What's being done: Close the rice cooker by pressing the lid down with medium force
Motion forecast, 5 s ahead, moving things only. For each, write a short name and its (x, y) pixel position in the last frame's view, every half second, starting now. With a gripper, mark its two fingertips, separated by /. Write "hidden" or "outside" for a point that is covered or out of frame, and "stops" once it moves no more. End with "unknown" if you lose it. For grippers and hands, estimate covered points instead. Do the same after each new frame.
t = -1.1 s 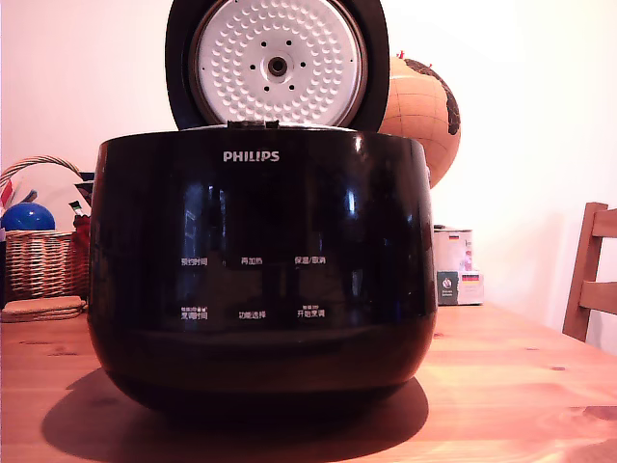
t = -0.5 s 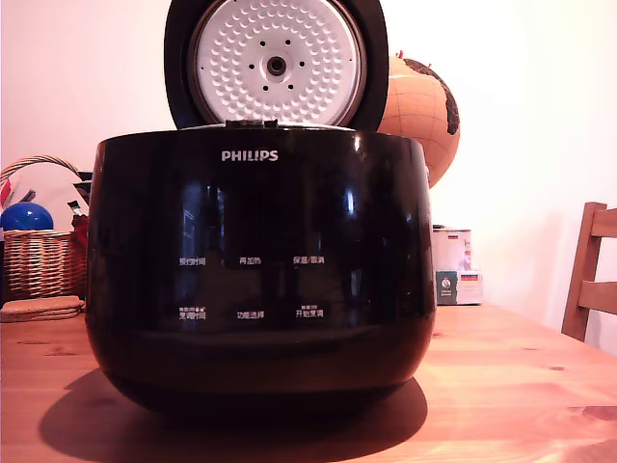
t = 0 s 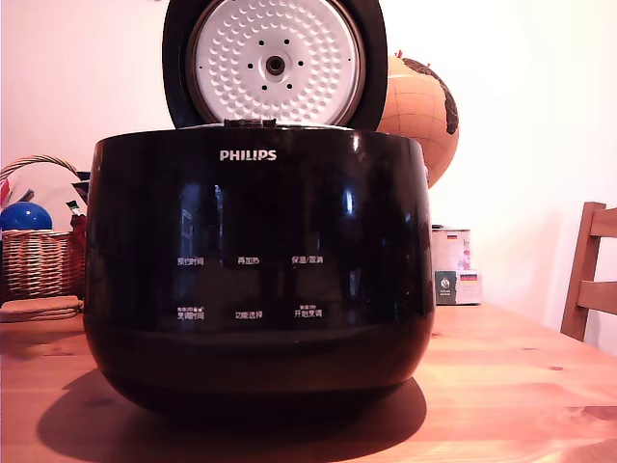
black rice cooker lid: (275, 57) (275, 57) (273, 55) (271, 53) (269, 55) (268, 59) (268, 63) (267, 68) (266, 82) (268, 92) (267, 95)
black robot gripper: outside outside outside outside outside outside outside (220, 43)/(201, 49) (224, 65)/(202, 68) (237, 77)/(210, 79) (240, 79)/(212, 81)

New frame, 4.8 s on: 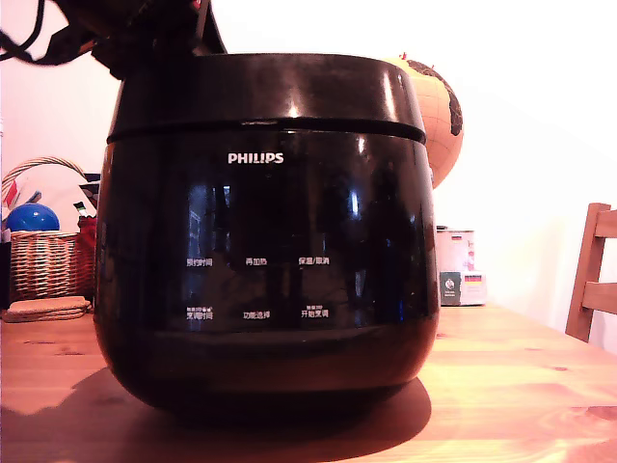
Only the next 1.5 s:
black robot gripper: (241, 78)/(213, 80) (238, 81)/(211, 83) (259, 82)/(227, 84) (266, 80)/(233, 82)

